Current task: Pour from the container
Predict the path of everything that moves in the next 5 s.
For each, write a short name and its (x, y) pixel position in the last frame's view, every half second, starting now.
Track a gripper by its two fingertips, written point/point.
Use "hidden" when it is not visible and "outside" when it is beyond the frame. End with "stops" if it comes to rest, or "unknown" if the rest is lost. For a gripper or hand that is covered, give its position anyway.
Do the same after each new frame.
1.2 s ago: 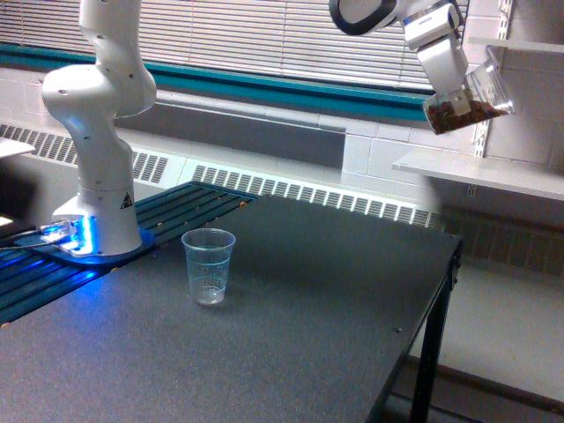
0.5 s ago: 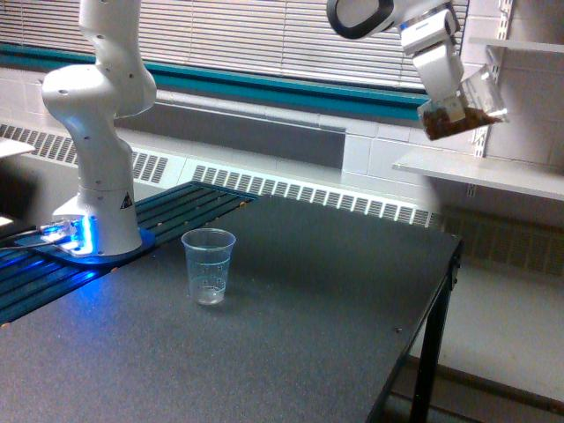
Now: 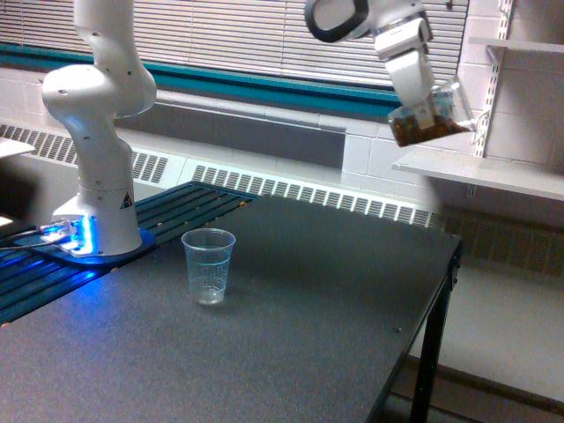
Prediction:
clear glass beaker: (431, 115) (392, 111) (352, 107) (318, 104) (291, 100) (269, 100) (248, 103) (230, 106) (214, 109) (199, 115) (186, 118)
brown almonds: (423, 130) (384, 126) (345, 123) (310, 119) (283, 113) (260, 112) (240, 114) (222, 116) (206, 119) (193, 123) (181, 127)
gripper: (423, 128)/(423, 127) (384, 121)/(385, 121) (344, 120)/(345, 120) (311, 118)/(312, 118) (287, 112)/(288, 111) (265, 113)/(266, 113) (245, 115)/(247, 115) (227, 116)/(229, 116) (211, 120)/(214, 119) (197, 123)/(200, 123) (184, 126)/(187, 126)

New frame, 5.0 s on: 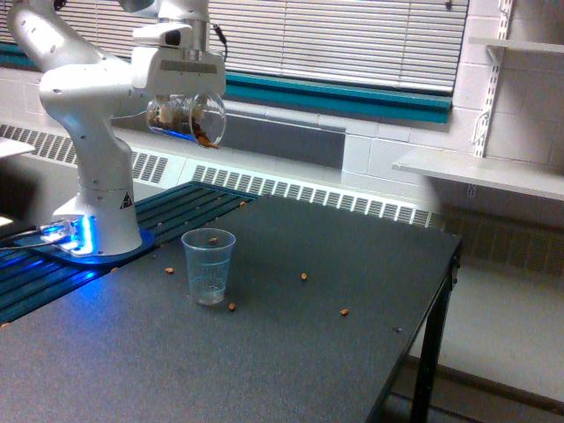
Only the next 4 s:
clear glass beaker: (186, 118) (179, 126) (174, 132) (171, 137) (170, 143) (171, 148) (172, 153) (173, 156) (175, 160)
brown almonds: (181, 127) (175, 134) (171, 141) (170, 147) (170, 155) (178, 181) (191, 220) (201, 255) (211, 290)
gripper: (184, 126)/(187, 126) (176, 132)/(179, 132) (171, 139)/(174, 139) (169, 144)/(172, 143) (168, 149)/(171, 149) (168, 153)/(171, 152) (170, 158)/(173, 157) (172, 161)/(175, 160) (173, 164)/(176, 163)

